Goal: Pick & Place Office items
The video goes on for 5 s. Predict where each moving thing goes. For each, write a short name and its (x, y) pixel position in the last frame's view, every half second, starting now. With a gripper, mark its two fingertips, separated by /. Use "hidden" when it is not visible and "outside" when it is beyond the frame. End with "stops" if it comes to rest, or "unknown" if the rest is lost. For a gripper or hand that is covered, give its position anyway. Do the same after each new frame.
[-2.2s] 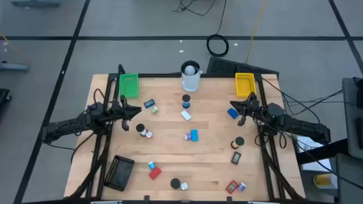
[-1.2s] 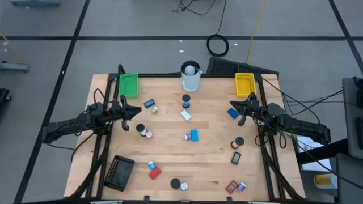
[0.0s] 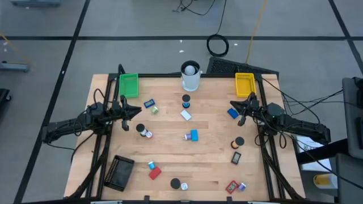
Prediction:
robot's right gripper: (229, 105)/(229, 105) (229, 105)/(229, 105) (229, 105)/(229, 105) (229, 105)/(229, 105) (230, 104)/(230, 104) (231, 102)/(232, 101) (231, 101)/(231, 101) (226, 99)/(226, 99) (223, 100)/(223, 100) (225, 99)/(225, 99) (228, 103)/(228, 103)

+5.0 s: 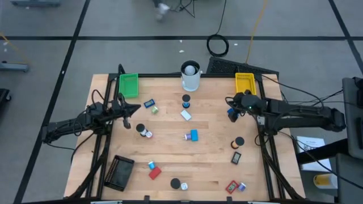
robot's left gripper: (141, 106)/(141, 106) (141, 106)/(141, 106) (141, 106)/(141, 106) (141, 106)/(141, 106) (142, 106)/(142, 107) (142, 107)/(142, 107) (142, 107)/(142, 107) (142, 107)/(142, 107) (142, 107)/(142, 107) (145, 112)/(145, 112) (152, 112)/(152, 115)
robot's right gripper: (228, 103)/(228, 103) (230, 104)/(230, 104) (229, 107)/(229, 107) (234, 109)/(236, 107) (235, 110)/(239, 106) (236, 108)/(242, 104) (235, 111)/(241, 107) (236, 111)/(240, 108) (237, 110)/(240, 107) (221, 107)/(224, 104) (204, 115)/(206, 111)

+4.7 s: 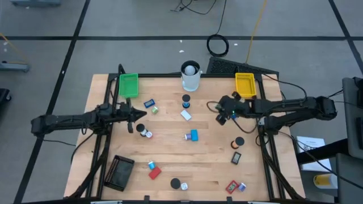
light green thread spool: hidden hidden (193, 120) (193, 119) (193, 118) (192, 118) (190, 116) (175, 117) (150, 132) hidden hidden
robot's left gripper: (148, 113)/(148, 114) (156, 115)/(156, 119) (174, 117)/(176, 124) (186, 112)/(190, 119) (192, 114)/(196, 120) (193, 115)/(195, 119) (191, 115)/(193, 119) (181, 113)/(183, 117) (148, 132)/(149, 137) (128, 157)/(129, 163) (118, 165)/(121, 170)
robot's right gripper: (213, 109)/(215, 105) (196, 119)/(198, 115) (193, 122)/(195, 117) (192, 121)/(193, 117) (192, 121)/(193, 116) (192, 121)/(193, 116) (196, 118)/(201, 109) (201, 119)/(204, 113) (203, 119)/(203, 118) stops

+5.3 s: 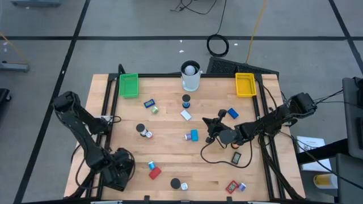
robot's left gripper: (118, 165)/(121, 169) (120, 163)/(123, 168) (118, 162)/(122, 170) (127, 154)/(128, 158) (158, 133)/(158, 133) (166, 118)/(166, 118) (165, 113)/(165, 114) (150, 118)/(150, 120) (140, 119)/(147, 128) (139, 123)/(145, 133) (139, 123)/(144, 131)

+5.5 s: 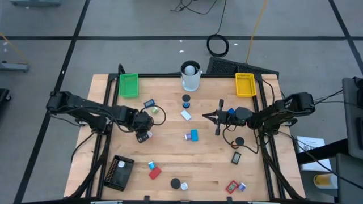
robot's left gripper: (139, 126)/(143, 132) (140, 113)/(144, 119) (129, 87)/(135, 92) (123, 83)/(129, 86) (124, 78)/(131, 80) (127, 79)/(133, 81) (128, 78)/(134, 79) (128, 78)/(135, 80) (129, 78)/(136, 79) (128, 78)/(137, 80) (126, 72)/(136, 76)

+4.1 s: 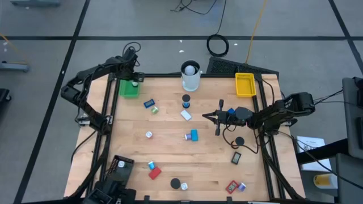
robot's left gripper: (130, 78)/(137, 80) (128, 77)/(137, 80) (126, 71)/(136, 75) (148, 87)/(149, 90) (155, 103)/(155, 104) (154, 111)/(154, 112) stops
robot's right gripper: (202, 115)/(202, 115) (202, 115)/(202, 115) (202, 115)/(202, 115) (202, 115)/(202, 115) (202, 115)/(202, 115) (202, 114)/(202, 114) (196, 132)/(197, 129) (192, 141)/(194, 128) (191, 143)/(192, 135) (190, 141)/(190, 140) (191, 141)/(191, 140)

